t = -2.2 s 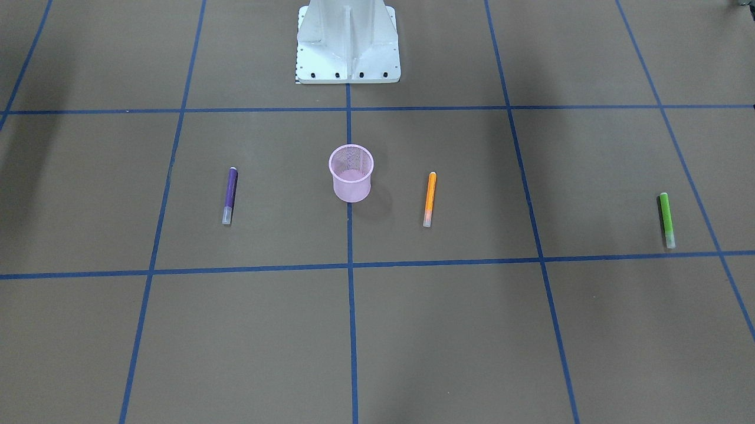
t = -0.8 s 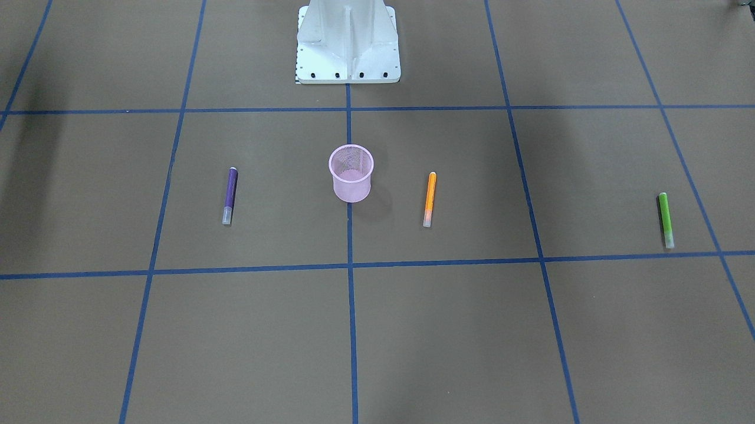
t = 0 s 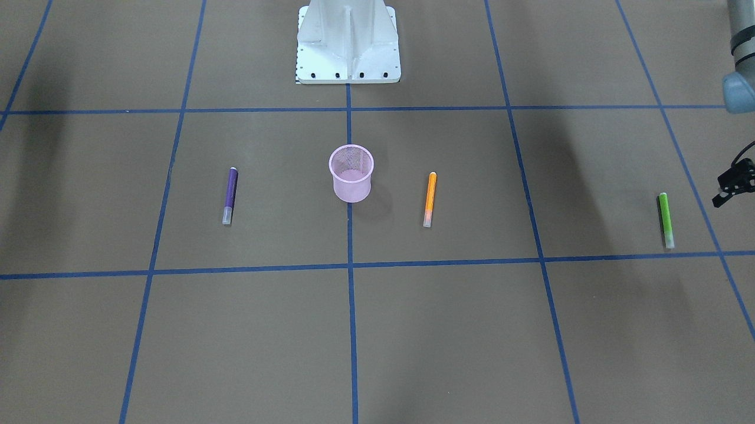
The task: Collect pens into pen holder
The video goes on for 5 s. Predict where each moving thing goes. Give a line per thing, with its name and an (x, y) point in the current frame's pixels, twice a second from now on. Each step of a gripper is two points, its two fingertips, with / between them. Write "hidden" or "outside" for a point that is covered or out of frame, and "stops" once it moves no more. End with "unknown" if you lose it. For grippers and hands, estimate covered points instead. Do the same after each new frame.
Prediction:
green pen: (667, 220) (667, 220) (667, 220) (667, 220) (667, 220) (664, 221) (637, 229) (610, 238) (577, 241) (499, 211) (422, 181)
robot's left gripper: outside/(714, 206) (704, 230)/(663, 221) (684, 232)/(658, 226) (678, 243)/(656, 238) (674, 243)/(658, 239) (673, 241)/(659, 238) (668, 241)/(661, 239) (641, 253)/(634, 249) (565, 256)/(558, 249) (433, 207)/(428, 199) (346, 163)/(341, 155)

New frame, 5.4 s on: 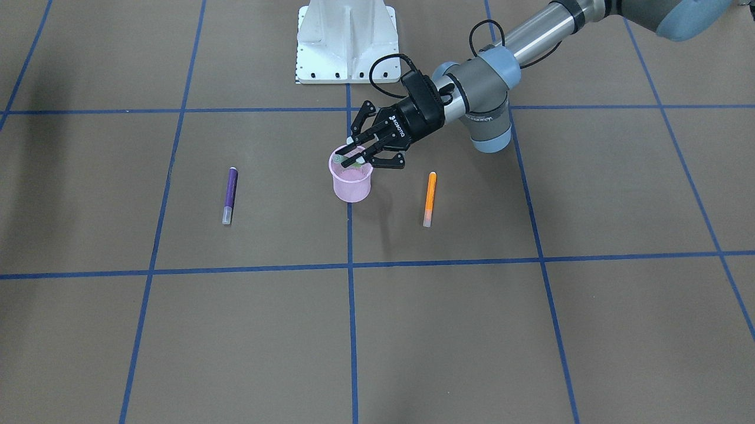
green pen: (354, 154) (353, 161) (352, 168) (352, 174) stops
robot's left gripper: (341, 164)/(337, 156) (342, 169)/(329, 147) (351, 181)/(326, 141) (396, 199)/(364, 160) (564, 229)/(520, 195) (721, 240)/(665, 212) outside/(726, 192) outside/(727, 183) stops
robot's right gripper: outside outside outside outside outside (98, 179)/(49, 181) (177, 191)/(130, 193) (220, 203)/(176, 206) (239, 209)/(202, 211) (240, 209)/(214, 209) (233, 210)/(219, 210)

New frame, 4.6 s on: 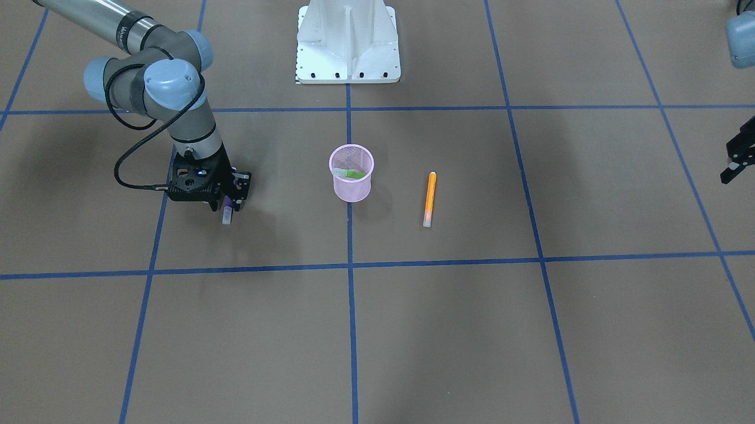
purple pen: (230, 196) (229, 196) (229, 195) (232, 197) (254, 193) (291, 181) (329, 169) (342, 168) (348, 172) (353, 175) (354, 175)
robot's left gripper: outside/(725, 182) outside/(725, 181) outside/(724, 181) outside/(724, 180) outside/(720, 180) outside/(716, 182) outside/(714, 183) outside/(712, 183) outside/(706, 182) (695, 208)/(645, 184) (573, 208)/(530, 191)
robot's right gripper: (239, 209)/(215, 209) (233, 210)/(218, 210) (231, 209)/(222, 209) (233, 210)/(226, 211) (252, 213)/(242, 213) (302, 190)/(293, 190) (333, 177)/(324, 177) (351, 177)/(331, 179) (367, 164)/(322, 169) (334, 194)/(287, 193) (244, 229)/(192, 227)

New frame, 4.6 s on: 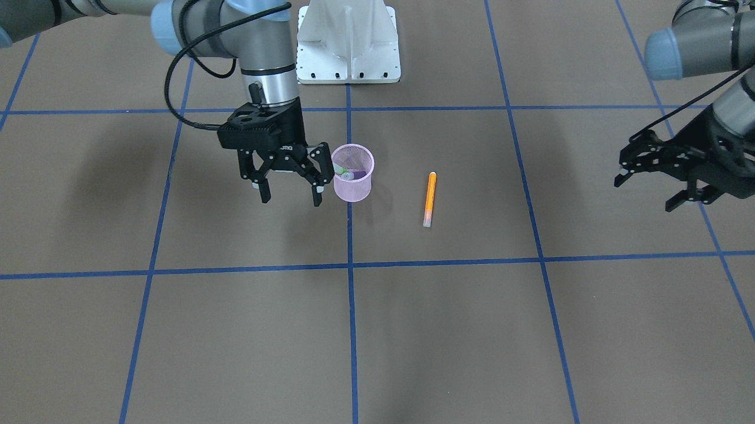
orange pen: (429, 199) (429, 199) (429, 199) (429, 199) (429, 199) (429, 199) (429, 198) (408, 187) (380, 171) (353, 157) (350, 153)
robot's left gripper: (667, 208)/(620, 185) (547, 208)/(504, 193) (476, 211)/(436, 202) (456, 209)/(419, 200) (440, 212)/(417, 206) (437, 213)/(420, 208) (431, 212)/(425, 210) (421, 203)/(414, 201) (379, 187)/(373, 182) (345, 168)/(340, 161) (339, 159)/(335, 152)
robot's right gripper: (318, 205)/(271, 202) (213, 233)/(159, 234) (100, 236)/(40, 245) (38, 233)/outside (25, 233)/outside stops

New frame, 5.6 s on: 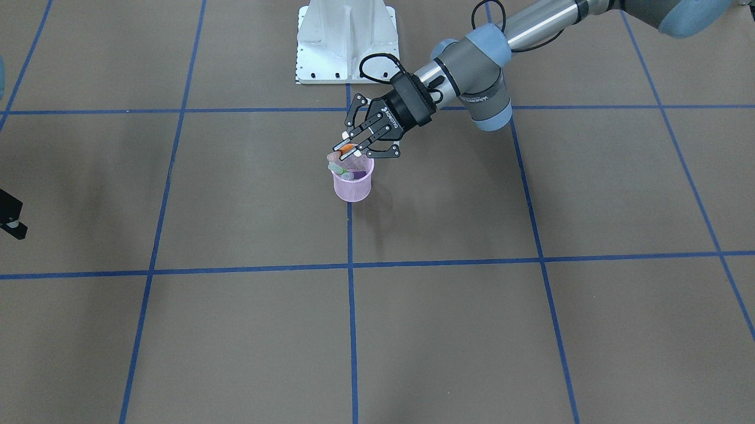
orange pen: (347, 150) (347, 150) (352, 160) (356, 168) stops
robot's left gripper: (339, 158)/(334, 151) (339, 158)/(334, 151) (340, 159)/(334, 150) (341, 161)/(334, 151) (384, 197)/(367, 178) (479, 234)/(444, 200) (562, 241)/(523, 204) (571, 240)/(532, 203) stops
robot's right gripper: (23, 235)/outside (22, 235)/outside (23, 236)/outside (14, 236)/outside outside outside outside outside outside outside outside

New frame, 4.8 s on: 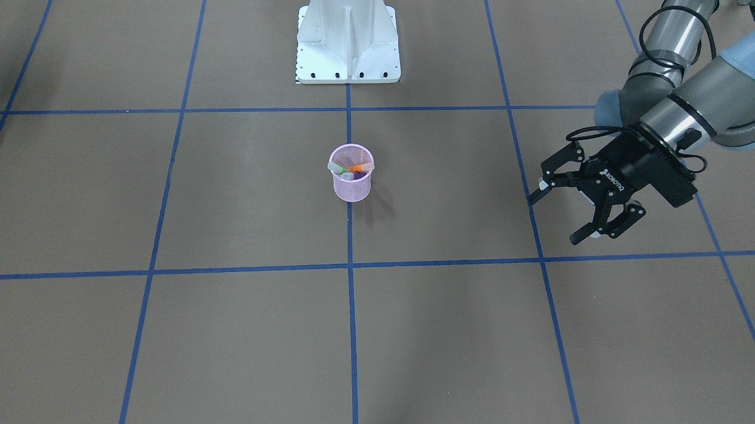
yellow pen: hidden hidden hidden hidden hidden hidden hidden (1, 192) (64, 193) (130, 194) (183, 194)
robot's left gripper: (569, 241)/(531, 204) (570, 240)/(531, 203) (570, 240)/(531, 203) (569, 240)/(530, 203) (570, 240)/(531, 203) (569, 240)/(531, 204) (567, 242)/(529, 205) (568, 244)/(530, 210) (609, 257)/(565, 226) (741, 274)/(682, 245) outside
robot's right gripper: outside outside outside outside outside outside outside outside (16, 212)/(4, 218) (82, 205)/(71, 211) (215, 191)/(205, 196)

